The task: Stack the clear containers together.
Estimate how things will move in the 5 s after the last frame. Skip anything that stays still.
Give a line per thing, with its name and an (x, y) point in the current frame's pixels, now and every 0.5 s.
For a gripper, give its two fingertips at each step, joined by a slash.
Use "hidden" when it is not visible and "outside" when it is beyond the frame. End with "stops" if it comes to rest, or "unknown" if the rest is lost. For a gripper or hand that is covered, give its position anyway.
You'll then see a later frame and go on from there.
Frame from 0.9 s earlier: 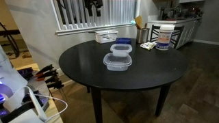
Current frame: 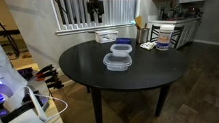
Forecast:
clear plastic container: (117, 62) (117, 62) (117, 62) (118, 63) (121, 64) (124, 62) (126, 48) (127, 38) (127, 40) stops
gripper: (100, 23)/(93, 22) (105, 42)/(98, 40) (108, 53)/(101, 50) (113, 58)/(107, 56) (113, 60)/(110, 59) (114, 59)/(113, 59) (115, 43)/(114, 43) (116, 32)/(115, 32) (115, 25)/(114, 25) (119, 33)/(118, 33) (120, 39)/(120, 39)

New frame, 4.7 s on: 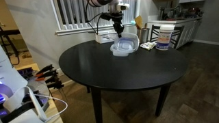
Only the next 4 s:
clear plastic container: (127, 43) (125, 40) (124, 36) (123, 35) (123, 39) (123, 42) (122, 47) (121, 50) (121, 50)
gripper: (120, 38)/(120, 37) (119, 38)/(119, 38) (117, 31)/(116, 31) (115, 31)/(115, 30) (116, 37)/(115, 37) (115, 40)/(114, 39) (115, 40)/(114, 40) (117, 40)/(112, 39) (117, 40)/(111, 38)

